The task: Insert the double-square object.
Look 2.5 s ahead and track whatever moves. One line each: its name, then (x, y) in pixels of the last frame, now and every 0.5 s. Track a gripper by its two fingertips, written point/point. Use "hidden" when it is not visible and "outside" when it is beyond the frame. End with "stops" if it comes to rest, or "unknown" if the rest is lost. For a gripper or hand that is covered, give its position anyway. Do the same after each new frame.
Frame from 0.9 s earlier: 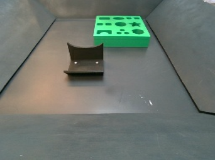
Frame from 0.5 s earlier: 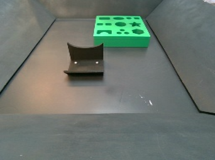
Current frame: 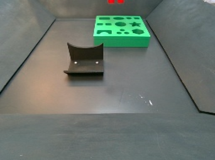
red double-square peg: (116, 1) (113, 4) (109, 8) (106, 10) (104, 12) (103, 15)
robot gripper: outside (103, 1)/(121, 1) (100, 5)/(118, 4) (97, 8)/(114, 7) (95, 10)/(112, 9) (95, 13)/(112, 12)

